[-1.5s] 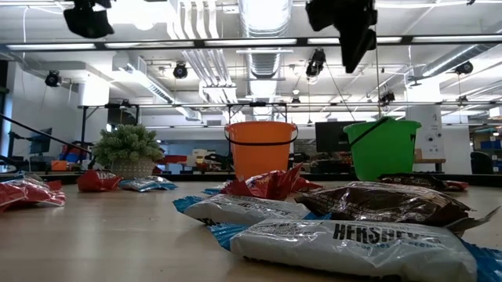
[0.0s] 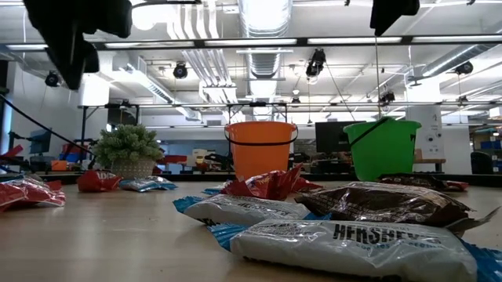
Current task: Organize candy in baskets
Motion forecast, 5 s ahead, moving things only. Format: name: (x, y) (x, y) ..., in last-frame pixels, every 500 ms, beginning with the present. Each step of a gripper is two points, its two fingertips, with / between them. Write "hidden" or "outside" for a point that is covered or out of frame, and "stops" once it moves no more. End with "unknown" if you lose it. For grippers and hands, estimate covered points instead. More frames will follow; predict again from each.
red wrapped candy bar: (30, 193) (30, 193) (30, 193) (31, 192) (33, 190) (35, 180) (49, 144) (101, 65) hidden hidden hidden
robot's left gripper: (71, 88)/(63, 68) (29, 125)/(28, 109) (12, 155)/(3, 146) (1, 186)/outside (2, 198)/outside outside (16, 150)/(16, 150) (101, 63)/(101, 63) outside outside outside
robot's right gripper: (374, 29)/(377, 36) (375, 29)/(378, 36) (376, 29)/(379, 35) (377, 27)/(380, 34) (377, 27)/(381, 34) (377, 27)/(381, 34) (376, 25)/(378, 33) (364, 11)/(366, 23) (352, 23)/(353, 35) (341, 38)/(342, 48) (322, 28)/(325, 47)

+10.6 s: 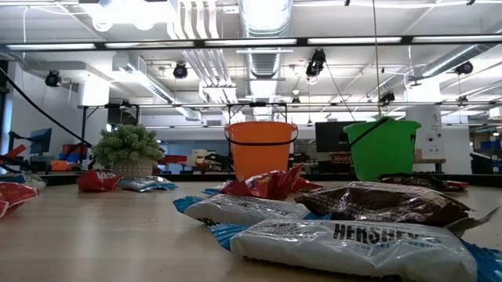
brown wrapped candy bar: (381, 197) (381, 197) (381, 197) (381, 197) (381, 197) (381, 197) (379, 177) (372, 127) (366, 76) (354, 54) (339, 50)
robot's left gripper: outside outside outside outside outside outside outside outside outside outside (162, 0)/(160, 1)
robot's right gripper: outside outside (393, 8)/(404, 32) (368, 97)/(381, 110) (360, 127)/(378, 139) (365, 155)/(387, 166) (375, 191)/(399, 200) (390, 205)/(392, 206) (353, 95)/(354, 96) (346, 56)/(346, 56) (324, 46)/(325, 46)

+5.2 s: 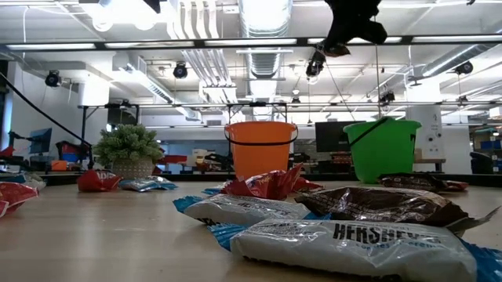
brown wrapped candy bar: (333, 49) (346, 63) (351, 78) (358, 87) (378, 87) hidden hidden hidden hidden hidden hidden
robot's left gripper: (160, 13)/(159, 14) (152, 41)/(154, 45) (161, 47)/(164, 51) (168, 46)/(172, 49) (175, 50)/(179, 52) (177, 51)/(182, 52) (173, 55)/(178, 56) (173, 57)/(175, 55) (169, 54)/(169, 50) (167, 50)/(166, 40) (160, 49)/(153, 32)
robot's right gripper: (328, 51)/(328, 51) (343, 65)/(343, 65) (349, 80)/(349, 80) (351, 88)/(351, 88) (376, 89)/(376, 89) (378, 88)/(385, 90) (371, 85)/(382, 89) (361, 76)/(371, 82) (358, 67)/(370, 76) (347, 56)/(359, 67) (344, 50)/(356, 63)

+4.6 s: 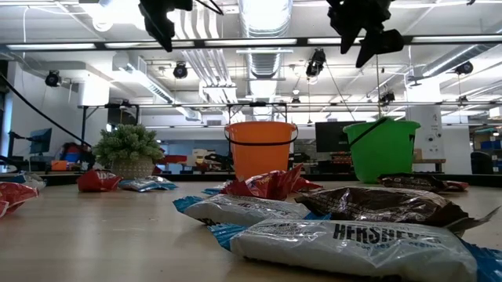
red wrapped candy bar: (268, 187) (268, 187) (268, 187) (268, 187) (268, 187) (268, 187) (268, 187) (268, 187) (273, 173) (285, 138) (290, 113)
robot's left gripper: (169, 49)/(167, 38) (155, 53)/(146, 36) (180, 74)/(166, 59) (218, 94)/(205, 82) (244, 123)/(233, 116) (250, 139)/(236, 131) (267, 154)/(254, 148) (267, 183)/(255, 182) (266, 184)/(263, 184) (265, 158)/(265, 158) (296, 74)/(296, 74)
robot's right gripper: (344, 54)/(357, 66) (344, 49)/(357, 62) (344, 45)/(359, 59) (342, 44)/(356, 58) (342, 44)/(356, 58) (343, 43)/(356, 57) (347, 36)/(359, 50) (348, 32)/(361, 47) (348, 32)/(361, 46) (350, 28)/(362, 43) (359, 15)/(372, 31)

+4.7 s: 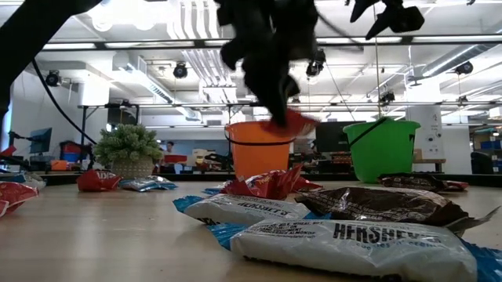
red wrapped candy bar: (289, 124) (290, 105) (290, 87) (294, 69) (304, 52) (314, 34) (316, 28) (317, 26) (318, 24) (320, 25) (333, 26)
robot's left gripper: (284, 122)/(284, 122) (297, 62)/(297, 62) (280, 79)/(280, 79) (295, 61)/(295, 61) (307, 44)/(307, 44) (317, 31)/(317, 31) (316, 24)/(316, 24) (318, 22)/(318, 22) (317, 23)/(317, 23) (313, 25)/(313, 25) (290, 33)/(291, 31)
robot's right gripper: (354, 23)/(366, 39) (359, 14)/(371, 30) outside/(360, 4) outside/(359, 4) outside/(340, 17) (325, 8)/(334, 24) (316, 12)/(326, 27) (319, 18)/(324, 25) (320, 21)/(320, 21) (321, 19)/(321, 19) (347, 19)/(347, 19)

